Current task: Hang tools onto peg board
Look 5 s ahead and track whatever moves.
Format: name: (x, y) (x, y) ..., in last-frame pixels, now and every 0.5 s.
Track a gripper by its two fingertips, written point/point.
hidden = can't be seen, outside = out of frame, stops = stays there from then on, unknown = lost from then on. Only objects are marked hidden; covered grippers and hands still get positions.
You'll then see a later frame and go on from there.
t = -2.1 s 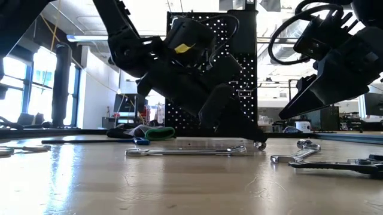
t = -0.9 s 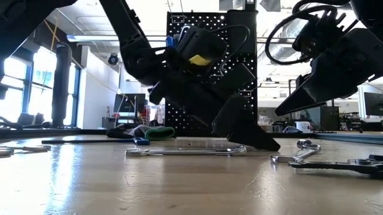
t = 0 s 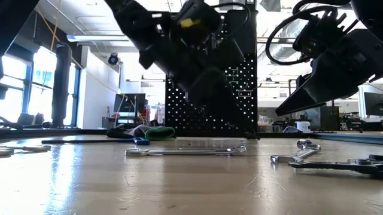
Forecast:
robot's left gripper: (249, 125)/(250, 126) (242, 42)/(243, 41) outside outside outside (232, 5)/(234, 6) (233, 7)/(236, 8) (233, 7)/(237, 8) (230, 6)/(234, 8) outside outside
robot's right gripper: (281, 107)/(276, 112) (277, 105)/(273, 109) (249, 93)/(256, 95) (240, 87)/(246, 89) (241, 86)/(246, 90) (242, 86)/(247, 89) (242, 85)/(246, 89) (242, 85)/(246, 89) (244, 88)/(248, 91) (244, 89)/(249, 93) (245, 91)/(249, 95)

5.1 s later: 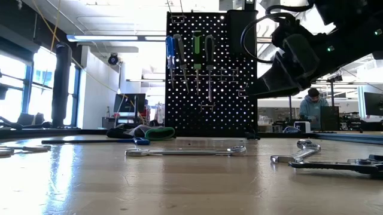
silver combination wrench: (186, 152) (186, 152) (186, 152) (186, 152) (186, 152) (186, 151) (186, 149) (186, 145) (186, 144) stops
robot's left gripper: outside outside (139, 26)/(136, 27) (145, 74)/(141, 75) (137, 110)/(128, 107) (140, 130)/(129, 130) (148, 137)/(137, 139) (152, 133)/(143, 132) (144, 136)/(134, 125) (153, 134)/(147, 122) (166, 130)/(152, 116)
robot's right gripper: (246, 92)/(249, 97) (273, 102)/(267, 109) (298, 124)/(288, 128) (292, 100)/(277, 107) (256, 110)/(250, 111) (232, 132)/(232, 132) (238, 146)/(238, 146) (241, 150)/(241, 150) (242, 150)/(242, 150) (240, 150)/(240, 150) (237, 147)/(237, 147)

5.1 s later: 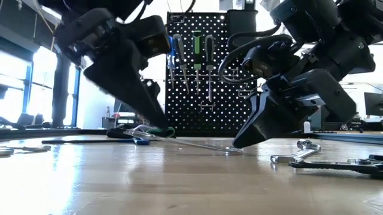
silver combination wrench: (183, 143) (183, 143) (182, 143) (181, 143) (169, 136) (168, 130) (183, 72) hidden hidden hidden hidden
robot's left gripper: (168, 127)/(156, 117) (171, 142)/(164, 138) (161, 157)/(156, 163) (156, 160)/(152, 163) (152, 148)/(152, 149) (156, 139)/(155, 139) (173, 90)/(173, 90) (195, 6)/(195, 6) outside outside outside
robot's right gripper: (236, 147)/(236, 147) (235, 146)/(235, 146) (236, 147)/(236, 147) (236, 146)/(236, 146) (238, 112)/(238, 112) (245, 88)/(245, 88) (243, 72)/(243, 72) outside outside outside outside

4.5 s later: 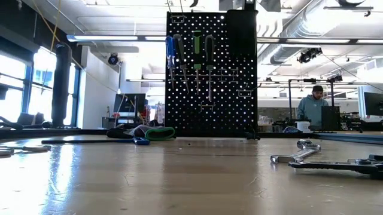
silver combination wrench: hidden hidden hidden (187, 11) (187, 11) (187, 16) (189, 13) (196, 5) (198, 4) (187, 7) (184, 8)
robot's left gripper: outside outside outside (208, 1)/(208, 1) (207, 2)/(207, 2) (207, 7)/(208, 9) (205, 6)/(210, 14) outside outside (206, 8)/(205, 2) (204, 12)/(204, 11)

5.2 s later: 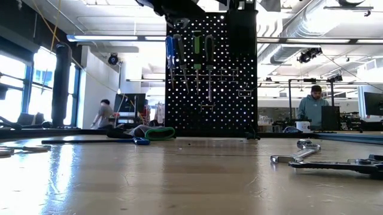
silver combination wrench: (184, 8) (180, 6) (177, 5) hidden hidden hidden hidden hidden hidden hidden (129, 4)
robot's left gripper: (203, 13)/(203, 13) (197, 26)/(197, 26) (188, 5)/(188, 5) (180, 7)/(180, 7) (181, 4)/(181, 4) (177, 2)/(177, 2) outside outside outside outside outside
robot's right gripper: outside outside outside/(194, 2) outside/(196, 5) (196, 9)/(198, 15) (212, 21)/(212, 28) (253, 10)/(247, 19) (262, 10)/(254, 19) (266, 10)/(258, 20) (270, 8)/(261, 17) (263, 2)/(255, 12)

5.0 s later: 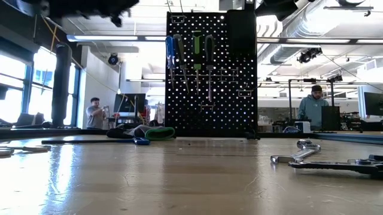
silver combination wrench: (129, 4) (156, 8) (165, 14) (165, 17) (170, 23) (168, 21) stops
robot's left gripper: outside (166, 14)/(166, 14) (173, 23)/(173, 23) (172, 26)/(172, 26) (172, 32)/(172, 27) (153, 29)/(154, 20) (133, 44)/(131, 35) (124, 77)/(117, 64) (134, 95)/(123, 82) (172, 125)/(164, 118) (153, 137)/(144, 132)
robot's right gripper: (263, 2)/(255, 12) (259, 4)/(252, 13) (259, 4)/(252, 13) (259, 4)/(252, 13) (258, 2)/(251, 11) (259, 7)/(253, 16) (241, 50)/(235, 56) (238, 109)/(229, 110) (285, 138)/(273, 135) (320, 144)/(302, 139) (299, 134)/(280, 130)

